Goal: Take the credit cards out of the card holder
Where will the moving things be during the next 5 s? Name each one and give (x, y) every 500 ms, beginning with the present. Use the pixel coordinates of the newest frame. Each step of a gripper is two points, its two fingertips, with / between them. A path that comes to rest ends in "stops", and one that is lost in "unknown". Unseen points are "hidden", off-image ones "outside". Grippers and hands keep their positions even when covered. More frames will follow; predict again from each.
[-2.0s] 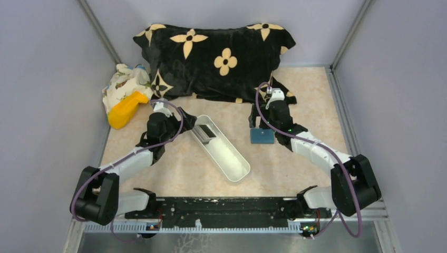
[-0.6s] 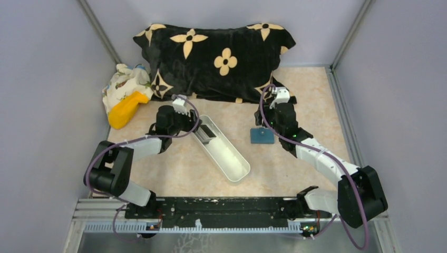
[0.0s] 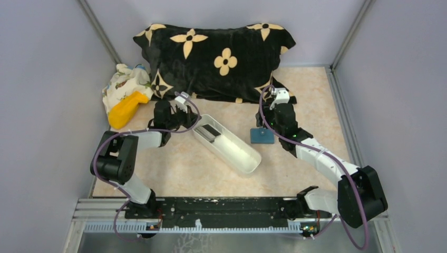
white oblong tray: (227, 144) (221, 136) (212, 125) (212, 125) (211, 126) (208, 132) (207, 133) (207, 133) (207, 132) (203, 130) (193, 124)
robot's left gripper: (200, 116)/(200, 116) (190, 113)/(190, 113) (176, 112)/(176, 112) (169, 112)/(181, 112) (166, 108)/(178, 107) (164, 107)/(175, 105) (169, 98)/(180, 96) (179, 102)/(191, 101) (179, 103)/(191, 103) stops
robot's right gripper: (257, 115)/(269, 114) (257, 115)/(269, 114) (257, 115)/(269, 114) (247, 107)/(257, 106) (240, 109)/(247, 109) (231, 123)/(239, 121) (235, 110)/(242, 108) (222, 128)/(232, 119) (223, 130)/(225, 128) (218, 124)/(218, 124) (208, 119)/(208, 119)

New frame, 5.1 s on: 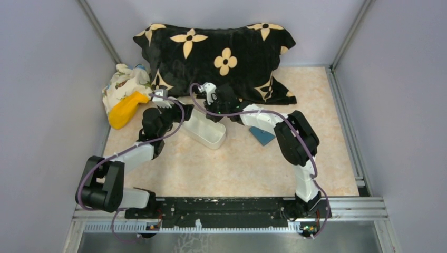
white oblong tray: (191, 122) (187, 124) (180, 136) (182, 134) (186, 125) (185, 127) (183, 127) stops
robot's left gripper: (182, 105)/(193, 105) (181, 105)/(192, 105) (179, 104)/(191, 104) (178, 104)/(190, 104) (177, 105)/(190, 105) (175, 105)/(187, 104) (168, 103)/(179, 101) (174, 103)/(185, 100) (199, 99)/(211, 99) (230, 119)/(242, 123) (233, 125)/(245, 127)
robot's right gripper: (206, 117)/(206, 117) (201, 122)/(201, 122) (193, 130)/(193, 130) (195, 127)/(195, 127) (197, 124)/(197, 124) (192, 127)/(197, 125) (195, 127)/(196, 127) (195, 131)/(201, 128) (252, 109)/(257, 110) (266, 123)/(269, 124) (254, 131)/(256, 131)

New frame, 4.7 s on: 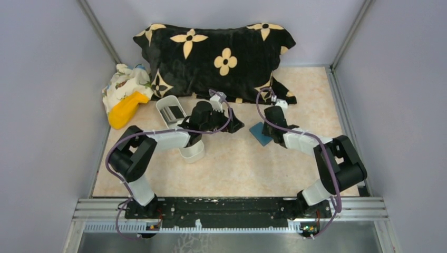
blue card holder: (263, 133) (252, 137) (242, 140) (240, 139) (239, 138) (238, 139) (243, 130) (240, 130) (238, 127) (238, 131) (238, 135)
robot's left gripper: (232, 121)/(244, 125) (233, 127)/(245, 128) (225, 126)/(233, 124) (222, 128)/(230, 126) (221, 128)/(229, 126) (222, 128)/(230, 126) (222, 128)/(230, 126) (222, 126)/(230, 125) stops
robot's right gripper: (265, 129)/(266, 129) (244, 135)/(245, 135) (240, 136)/(249, 136) (240, 135)/(245, 134) (242, 134)/(242, 134) (243, 134)/(243, 134) (247, 125)/(247, 125) (244, 118)/(244, 118) (240, 117)/(240, 117) (245, 115)/(253, 117) (230, 131)/(244, 122)

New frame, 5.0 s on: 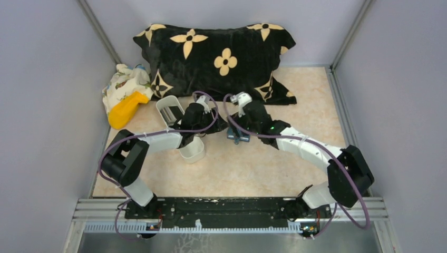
blue card holder: (238, 135) hidden (241, 129) (240, 129) (237, 130) (236, 135) (244, 140) stops
robot's left gripper: (220, 126)/(228, 124) (201, 123)/(210, 119) (199, 122)/(208, 118) (199, 122)/(207, 118) (200, 122)/(209, 118) (202, 122)/(210, 118) (205, 124)/(214, 121) (226, 116)/(232, 116) (247, 127)/(254, 128) (253, 129)/(261, 130) (252, 130)/(261, 131)
robot's right gripper: (232, 130)/(246, 121) (232, 141)/(242, 128) (234, 132)/(241, 124) (239, 126)/(239, 126) (238, 122)/(238, 122) (245, 132)/(245, 132) (252, 142)/(252, 142) stops

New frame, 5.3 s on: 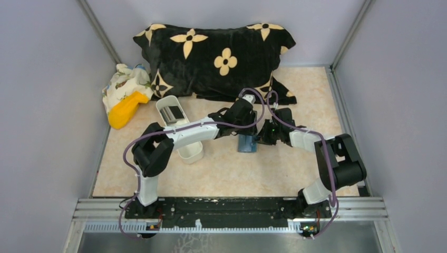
robot's left gripper: (247, 128)/(256, 130) (235, 137)/(244, 139) (240, 138)/(248, 140) (241, 138)/(249, 139) (241, 139)/(248, 140) (233, 136)/(243, 137) (225, 138)/(236, 139) (223, 141)/(235, 141) (228, 142)/(239, 142) (235, 140)/(245, 140) (240, 137)/(249, 136)
robot's right gripper: (254, 141)/(254, 141) (256, 141)/(256, 141) (256, 140)/(259, 141) (260, 131)/(262, 131) (252, 140)/(252, 140) stops

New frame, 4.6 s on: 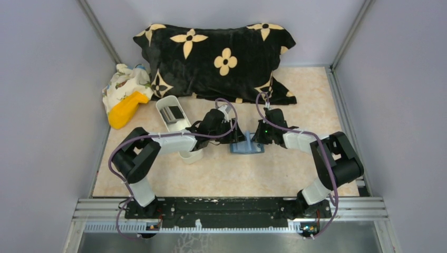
blue card holder: (247, 143) (243, 144) stops
robot's left gripper: (237, 139)/(246, 139) (241, 138)/(250, 137) (245, 137)/(253, 136) (239, 137)/(248, 137) (226, 136)/(234, 134) (225, 140)/(233, 138) (227, 138)/(236, 137) stops
robot's right gripper: (252, 140)/(252, 140) (252, 140)/(252, 140) (255, 135)/(255, 135) (254, 131)/(254, 131) (243, 141)/(243, 141) (238, 142)/(241, 142) (236, 142)/(239, 142) (237, 144)/(239, 144) (238, 141)/(240, 142) stops

